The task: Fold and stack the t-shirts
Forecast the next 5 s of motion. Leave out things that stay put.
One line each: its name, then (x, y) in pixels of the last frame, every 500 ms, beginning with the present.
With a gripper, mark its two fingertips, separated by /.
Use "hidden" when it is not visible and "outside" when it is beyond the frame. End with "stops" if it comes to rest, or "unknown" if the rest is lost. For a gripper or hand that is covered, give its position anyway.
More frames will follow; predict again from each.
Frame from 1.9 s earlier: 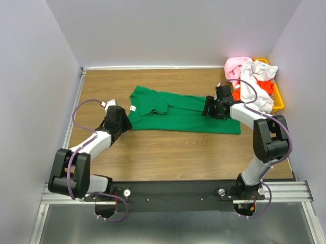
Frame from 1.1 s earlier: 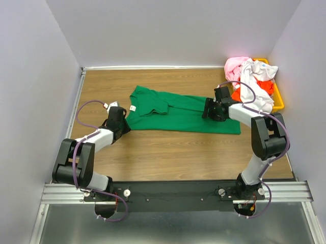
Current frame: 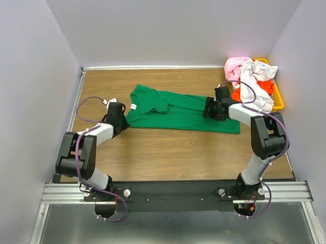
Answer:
green t-shirt: (180, 112) (179, 108) (177, 111) (175, 115) (174, 116) (174, 117) (173, 118) (167, 125) (163, 129) (163, 130) (166, 130)
robot's left gripper: (125, 124)/(125, 124) (124, 114)/(124, 114) (120, 109)/(120, 109) (113, 102)/(116, 101) (119, 94)/(131, 91) (139, 105)/(149, 104) (140, 102)/(151, 100) (140, 101)/(151, 101) (143, 102)/(154, 102) (151, 101)/(161, 102) (154, 97)/(164, 97)
robot's right gripper: (204, 116)/(214, 118) (203, 117)/(213, 119) (197, 124)/(207, 126) (197, 131)/(208, 133) (200, 128)/(213, 129) (198, 133)/(210, 134) (190, 140)/(200, 141) (179, 152)/(190, 152) (161, 163)/(171, 162) (156, 167)/(167, 165) (163, 166)/(174, 165)

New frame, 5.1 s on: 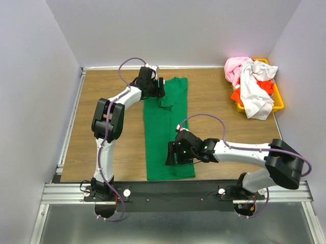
green t-shirt: (167, 130) (167, 130) (167, 130) (167, 130) (167, 130) (167, 130) (168, 130) (168, 130) (168, 130) (167, 126) (167, 120)
robot's left gripper: (154, 94)/(164, 94) (147, 93)/(159, 93) (146, 136)/(157, 135) (145, 153)/(156, 152) (147, 163)/(158, 163) (148, 171)/(158, 170) (148, 177)/(158, 176) (152, 180)/(157, 180) (154, 180)/(154, 180) (158, 174)/(158, 174) (159, 163)/(159, 163)
robot's right gripper: (166, 163)/(177, 162) (182, 161)/(194, 161) (190, 168)/(199, 168) (190, 172)/(197, 172) (192, 174)/(194, 174) (194, 175)/(194, 175) (197, 174)/(197, 174) (197, 174)/(197, 174) (198, 173)/(198, 173) (192, 160)/(192, 160) (192, 144)/(192, 144)

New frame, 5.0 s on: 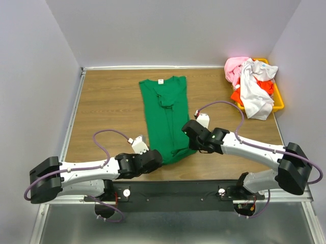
green t-shirt: (167, 120) (167, 116) (167, 112) (166, 109) stops
robot's left gripper: (159, 163)/(159, 163) (156, 146)/(156, 146) (153, 130)/(153, 130) (150, 118)/(150, 118) (144, 115)/(153, 112) (142, 119)/(152, 116) (145, 130)/(155, 127) (148, 133)/(158, 132) (147, 137)/(156, 135) (150, 137)/(154, 136) (153, 138)/(154, 138)
robot's right gripper: (192, 144)/(192, 144) (191, 131)/(191, 131) (190, 117)/(190, 117) (189, 108)/(189, 108) (184, 105)/(193, 104) (181, 105)/(194, 104) (189, 125)/(198, 125) (190, 130)/(198, 130) (191, 129)/(191, 129) stops

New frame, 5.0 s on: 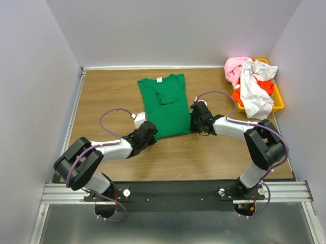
green t-shirt: (166, 107) (171, 110) (177, 117) (181, 116) (182, 114) (182, 111) (181, 110) (180, 107) stops
robot's left gripper: (153, 138)/(154, 138) (153, 139)/(153, 139) (157, 142)/(157, 142) (164, 131)/(164, 131) (163, 117)/(163, 117) (160, 110)/(160, 110) (158, 106)/(158, 106) (146, 101)/(158, 99) (154, 115)/(164, 114) (158, 115)/(167, 113) (159, 113)/(168, 110)
robot's right gripper: (191, 129)/(191, 129) (195, 132)/(195, 132) (203, 136)/(203, 136) (210, 123)/(210, 123) (207, 107)/(207, 107) (203, 95)/(203, 95) (197, 92)/(197, 92) (190, 85)/(202, 84) (184, 104)/(194, 104) (182, 110)/(192, 109) (182, 110)/(192, 110)

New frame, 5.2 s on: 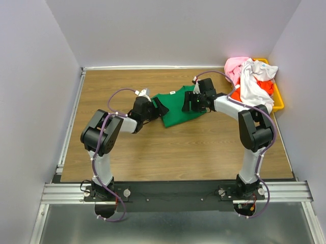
green t-shirt: (180, 107) (180, 107) (176, 106) (156, 100) (132, 93) (112, 86) (107, 84) (104, 84) (102, 84) stops
robot's left gripper: (159, 113)/(168, 109) (164, 112)/(164, 112) (158, 111)/(158, 111) (132, 99)/(132, 99) (106, 86)/(106, 86) (90, 81)/(90, 81) (84, 78)/(84, 78) (78, 79)/(85, 80) (64, 71)/(80, 68) (116, 83)/(132, 82) (142, 96)/(158, 97)
robot's right gripper: (182, 110)/(192, 110) (182, 110)/(192, 110) (183, 110)/(194, 110) (187, 99)/(200, 99) (191, 103)/(204, 102) (191, 102)/(205, 102) (191, 103)/(205, 102) (191, 103)/(204, 103) (192, 104)/(205, 103) (198, 102)/(213, 102) (204, 111)/(219, 111)

